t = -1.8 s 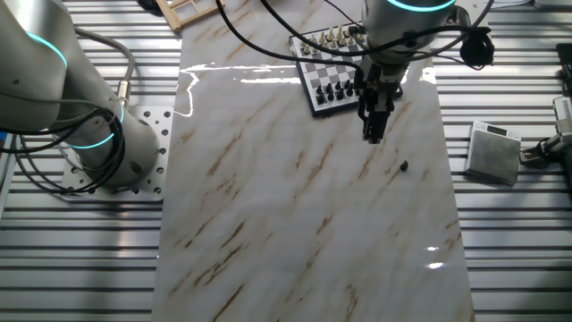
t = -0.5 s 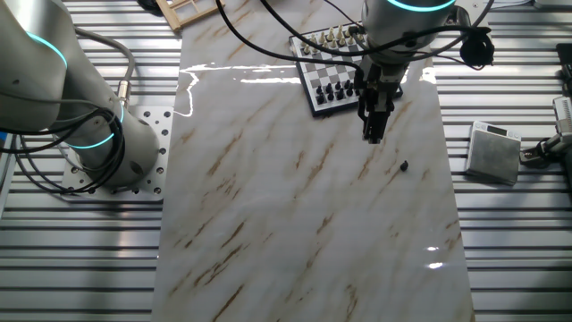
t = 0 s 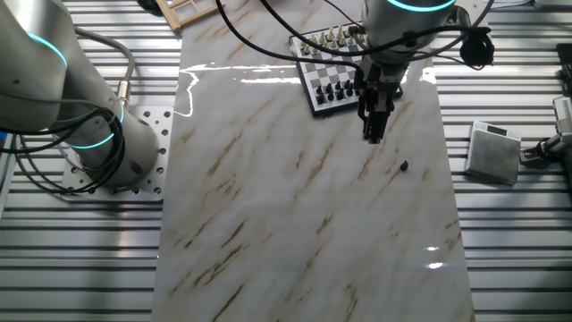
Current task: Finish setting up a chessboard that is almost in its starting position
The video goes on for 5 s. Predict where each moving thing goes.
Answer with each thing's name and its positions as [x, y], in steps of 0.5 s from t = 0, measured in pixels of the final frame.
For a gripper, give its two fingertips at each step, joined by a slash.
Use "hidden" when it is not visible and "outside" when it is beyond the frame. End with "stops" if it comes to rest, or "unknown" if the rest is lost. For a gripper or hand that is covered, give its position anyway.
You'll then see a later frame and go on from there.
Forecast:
gripper: [363, 90]/[367, 136] [362, 92]/[368, 135] [361, 105]/[366, 127] [363, 117]/[363, 117] [364, 117]/[364, 117] [363, 117]/[363, 117] [363, 117]/[363, 117] [365, 123]/[365, 123] [388, 142]/[388, 142] [409, 150]/[409, 150] [412, 152]/[412, 152]

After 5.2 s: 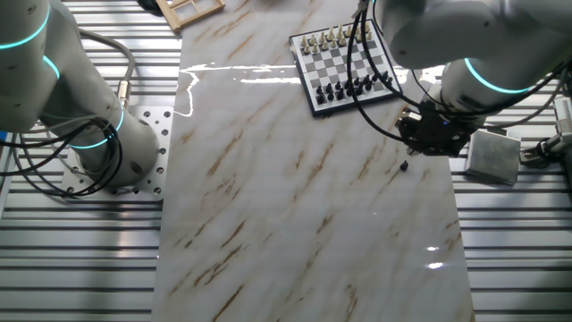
gripper: [411, 152]/[411, 152] [411, 152]/[411, 152] [411, 152]/[411, 152] [403, 152]/[419, 159] [403, 160]/[421, 168] [408, 162]/[417, 165] [405, 164]/[414, 167] [402, 164]/[411, 167] [402, 166]/[411, 169] [400, 165]/[409, 168] [404, 165]/[405, 166]

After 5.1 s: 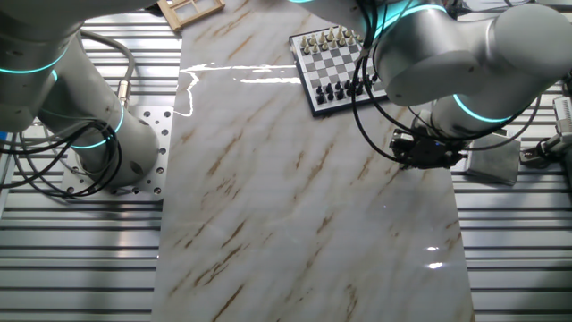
black chess piece: [403, 165] [401, 157] [400, 150] [399, 144] [398, 136] [396, 124] [384, 112] [381, 109] [382, 109] [383, 101] [384, 93]
gripper: [404, 165]/[405, 166] [401, 154]/[403, 155] [398, 143]/[400, 144] [399, 143]/[400, 144] [399, 142]/[401, 144] [394, 121]/[395, 123] [383, 110]/[384, 111] [381, 109]/[382, 110] [381, 109]/[383, 110] [381, 103]/[383, 104] [383, 92]/[385, 93]

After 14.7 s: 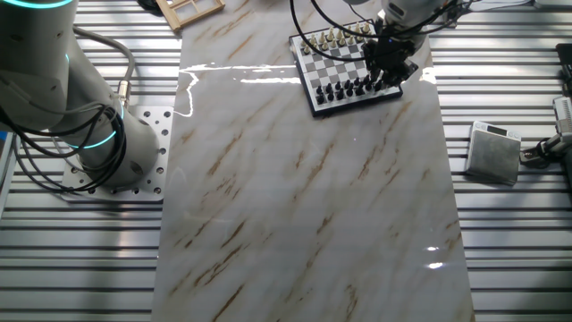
gripper: [375, 82]/[382, 87] [375, 82]/[381, 87] [375, 82]/[381, 86] [373, 78]/[380, 83] [374, 80]/[374, 80] [375, 81]/[375, 81] [374, 82]/[374, 82] [374, 82]/[374, 82] [377, 99]/[377, 99] [388, 132]/[388, 132] [389, 134]/[389, 134]

